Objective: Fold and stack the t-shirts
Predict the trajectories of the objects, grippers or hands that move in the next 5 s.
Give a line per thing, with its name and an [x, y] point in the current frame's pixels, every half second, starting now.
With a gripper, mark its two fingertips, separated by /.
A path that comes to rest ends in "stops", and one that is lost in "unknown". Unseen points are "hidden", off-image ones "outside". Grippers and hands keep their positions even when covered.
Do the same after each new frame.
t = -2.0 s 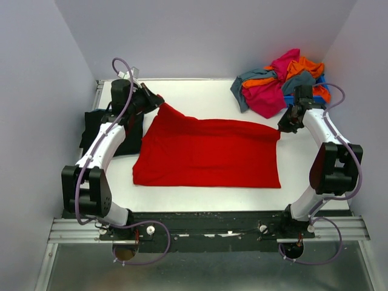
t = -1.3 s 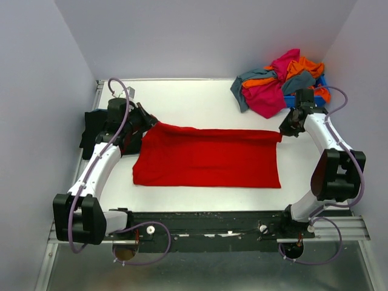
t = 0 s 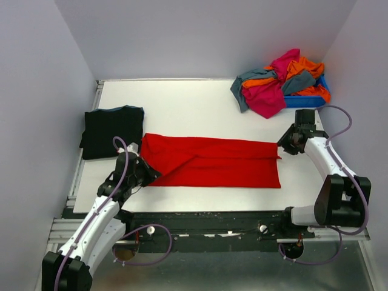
robot's left gripper: [161, 173]/[161, 173] [156, 170]/[156, 170] [152, 174]/[152, 174] [149, 173]/[149, 173] [143, 178]/[154, 167] [149, 150]/[149, 150] [149, 142]/[149, 142] [149, 144]/[149, 144] [148, 142]/[148, 142] stops
robot's right gripper: [280, 145]/[285, 149] [275, 153]/[275, 153] [276, 151]/[276, 151] [275, 159]/[275, 159] [264, 143]/[266, 144] [203, 143]/[205, 143] [173, 147]/[177, 147] [163, 150]/[167, 149] [165, 155]/[166, 155] [172, 158]/[172, 158] [172, 159]/[176, 158]

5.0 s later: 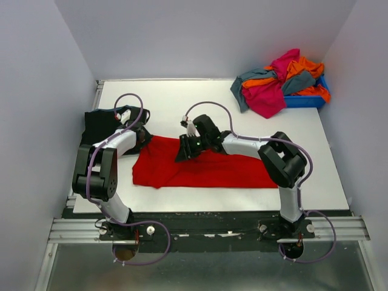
robot's left gripper: [147, 142]/[147, 142] [151, 134]/[151, 134] [158, 140]/[158, 140] [158, 141]/[158, 141] [157, 141]/[157, 141] [156, 141]/[156, 141] [156, 135]/[156, 135] [157, 147]/[157, 147] [157, 157]/[157, 157] [159, 154]/[159, 154] [173, 128]/[173, 128]
robot's right gripper: [175, 161]/[178, 161] [163, 153]/[166, 151] [165, 157]/[168, 155] [167, 157]/[167, 157] [182, 171]/[182, 171] [198, 185]/[201, 184] [193, 181]/[193, 181] [203, 184]/[203, 184] [240, 171]/[240, 171] [245, 176]/[245, 176] [225, 183]/[225, 183]

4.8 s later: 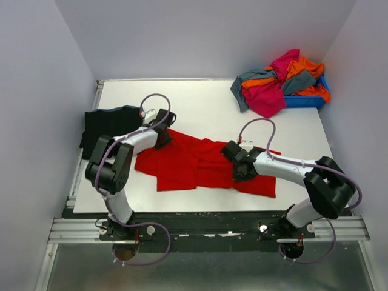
red t-shirt: [206, 165] [208, 160] [209, 157] [209, 158] [209, 159] [209, 159] [208, 159] [209, 159] [208, 156] [206, 145] [206, 138]
robot's left gripper: [164, 143]/[164, 143] [190, 113]/[190, 113] [207, 109]/[207, 109] [214, 97]/[214, 97] [215, 109]/[215, 109] [217, 108]/[217, 108] [208, 98]/[208, 98] [187, 141]/[187, 141] [187, 142]/[187, 142] [186, 125]/[186, 125] [180, 125]/[188, 122]
robot's right gripper: [238, 179]/[238, 179] [199, 186]/[199, 186] [224, 161]/[224, 161] [231, 186]/[231, 186] [229, 197]/[229, 197] [234, 206]/[234, 206] [235, 157]/[235, 157] [225, 142]/[225, 142] [223, 144]/[223, 144] [221, 131]/[221, 131] [224, 134]/[227, 135]

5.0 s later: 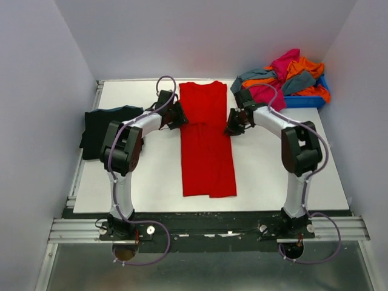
red t-shirt: [206, 138] [205, 138] [205, 138] [205, 138] [205, 138] [204, 138] [203, 132] [202, 122] [202, 119] stops
robot's left gripper: [181, 125]/[188, 122] [180, 164]/[189, 161] [181, 185]/[188, 183] [184, 189]/[189, 188] [179, 191]/[183, 190] [183, 191]/[183, 191] [182, 161]/[182, 161] [181, 139]/[181, 139] [180, 123]/[180, 123] [181, 119]/[181, 119] [179, 122]/[186, 116]
robot's right gripper: [224, 133]/[227, 135] [234, 177]/[237, 178] [233, 191]/[234, 192] [233, 192]/[233, 192] [233, 192]/[233, 192] [234, 192]/[234, 192] [227, 157]/[227, 157] [226, 136]/[226, 136] [226, 123]/[226, 123] [226, 116]/[226, 116] [223, 118]/[229, 121]

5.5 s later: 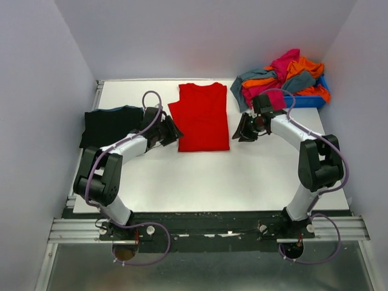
red t-shirt: [202, 117] [202, 117] [202, 117] [202, 117] [203, 120] [205, 131] [204, 134] [202, 135] [204, 130] stops
robot's left gripper: [176, 138]/[183, 135] [176, 147]/[181, 144] [175, 150]/[181, 147] [176, 150]/[181, 147] [181, 149]/[181, 149] [184, 162]/[184, 162] [180, 155]/[180, 155] [176, 125]/[176, 125] [180, 112]/[180, 112] [175, 114]/[185, 109] [176, 119]/[186, 115]
robot's right gripper: [233, 138]/[238, 140] [228, 146]/[232, 148] [228, 150]/[228, 150] [228, 150]/[228, 150] [228, 149]/[228, 149] [237, 167]/[237, 167] [240, 152]/[240, 152] [232, 124]/[232, 124] [230, 110]/[230, 110] [230, 116]/[238, 120] [227, 118]/[235, 122]

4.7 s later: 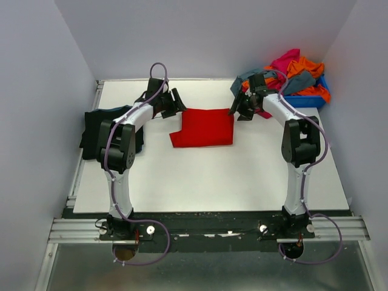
red t-shirt: [205, 128] [205, 128] [205, 128] [205, 127] [201, 127] [167, 122] [128, 130] [118, 134] [111, 137] stops
robot's left gripper: [175, 114]/[185, 109] [177, 118]/[186, 115] [179, 115]/[187, 112] [188, 112]/[188, 112] [179, 109]/[179, 109] [138, 106]/[138, 106] [84, 124]/[84, 124] [75, 131]/[75, 131] [73, 123]/[73, 123] [79, 122]/[79, 122] [75, 122]/[85, 113]
robot's right gripper: [228, 115]/[237, 120] [229, 117]/[232, 119] [230, 118]/[230, 118] [230, 118]/[230, 118] [227, 114]/[227, 114] [196, 111]/[196, 111] [148, 126]/[148, 126] [137, 127]/[137, 127] [134, 124]/[134, 124] [138, 122]/[138, 122] [132, 112]/[143, 113]

